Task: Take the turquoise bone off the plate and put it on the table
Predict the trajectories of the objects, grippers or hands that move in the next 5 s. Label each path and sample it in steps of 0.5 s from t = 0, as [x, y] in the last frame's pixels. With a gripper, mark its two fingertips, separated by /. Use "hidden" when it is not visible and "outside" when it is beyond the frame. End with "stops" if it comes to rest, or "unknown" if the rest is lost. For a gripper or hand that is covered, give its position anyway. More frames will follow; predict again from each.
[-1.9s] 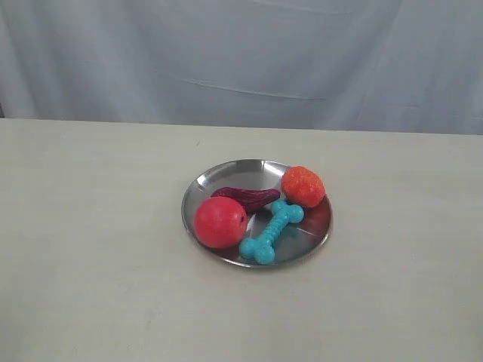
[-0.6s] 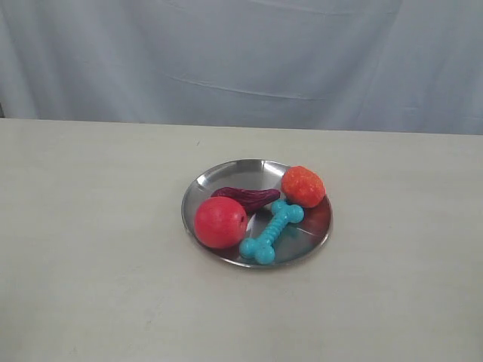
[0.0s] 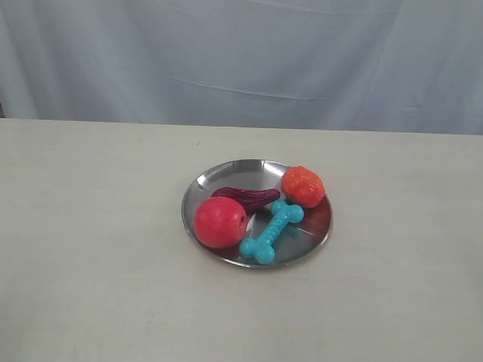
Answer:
turquoise toy bone: [272, 232] [272, 232] [272, 232] [272, 232] [272, 232] [272, 232] [311, 215] [360, 193] [414, 189] [454, 241] [428, 244]
round steel plate: [257, 213] [257, 213] [257, 213] [257, 213] [257, 213] [257, 213] [254, 214] [251, 216] stops
red toy apple: [220, 222] [220, 222] [220, 222] [220, 222] [220, 222] [220, 222] [216, 222] [210, 221] [205, 220] stops
purple toy sweet potato: [245, 198] [245, 198] [245, 198] [245, 198] [245, 198] [245, 198] [236, 200] [225, 203] [216, 205] stops
orange-red toy strawberry: [303, 186] [303, 186] [303, 186] [303, 186] [303, 186] [303, 186] [297, 185] [291, 183] [285, 181] stops
robot's right gripper: outside outside [404, 158]/[404, 158] [292, 193]/[325, 190] [260, 196]/[294, 197] [261, 223]/[294, 224] [264, 228]/[287, 228] [269, 194]/[290, 192] [395, 166]/[424, 161] [440, 216]/[469, 214] [412, 229]/[437, 228]

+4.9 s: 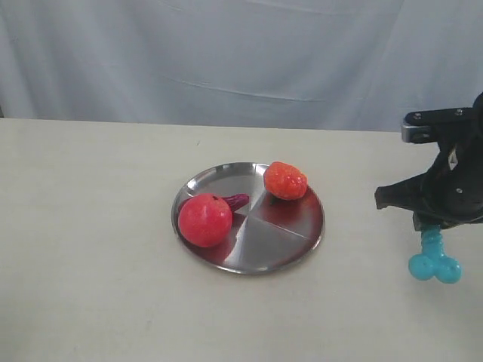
turquoise toy bone: [432, 242] [410, 252] [391, 256] [374, 258] [365, 253] stops
robot's right gripper: [419, 223]/[444, 222] [395, 238]/[418, 237] [385, 232]/[407, 232] [364, 244]/[385, 246] [347, 239]/[386, 239] [360, 226]/[379, 226] [343, 143]/[343, 143] [446, 91]/[446, 91] outside outside outside

